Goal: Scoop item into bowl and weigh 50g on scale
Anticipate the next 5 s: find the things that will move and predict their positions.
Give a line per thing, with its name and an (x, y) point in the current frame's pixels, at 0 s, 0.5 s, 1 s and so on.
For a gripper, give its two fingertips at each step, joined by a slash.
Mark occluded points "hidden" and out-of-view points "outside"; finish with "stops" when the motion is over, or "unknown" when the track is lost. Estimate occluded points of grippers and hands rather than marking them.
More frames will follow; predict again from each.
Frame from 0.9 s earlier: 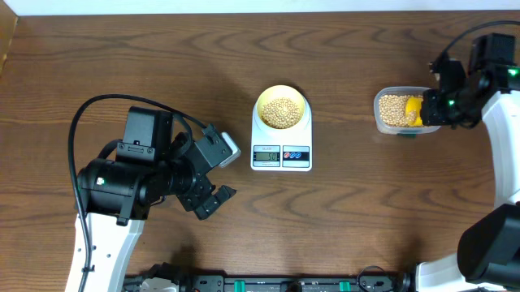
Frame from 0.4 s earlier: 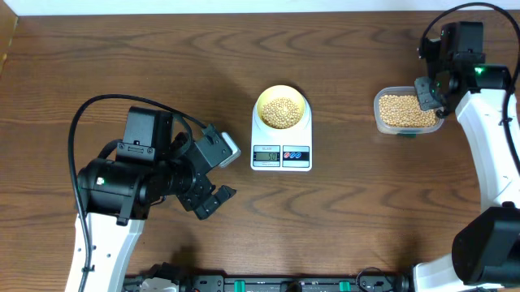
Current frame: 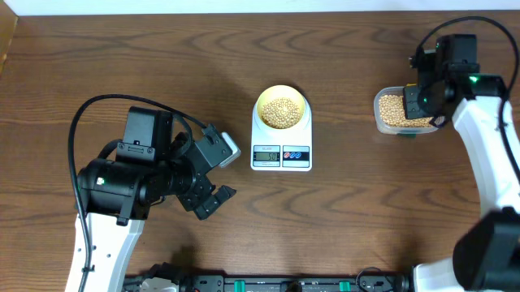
yellow measuring scoop: (422, 92) (389, 118) (367, 150) (382, 175) (387, 180) stops
robot's right gripper: (416, 102)/(416, 102) (399, 125)/(399, 125) (365, 148)/(365, 148) (386, 178)/(387, 180) (404, 180)/(430, 203) (407, 165)/(437, 180) (397, 184)/(431, 198) (378, 172)/(421, 159) (374, 168)/(414, 158) (385, 164)/(427, 162) (386, 164)/(428, 162)

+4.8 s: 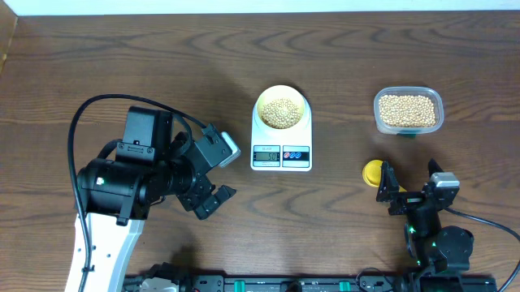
robot's left gripper: (207, 153)/(232, 192) (207, 155)/(232, 194) (180, 166)/(220, 201) (154, 160)/(204, 175) (148, 153)/(196, 160) (152, 156)/(198, 160) (153, 163)/(197, 165) stops

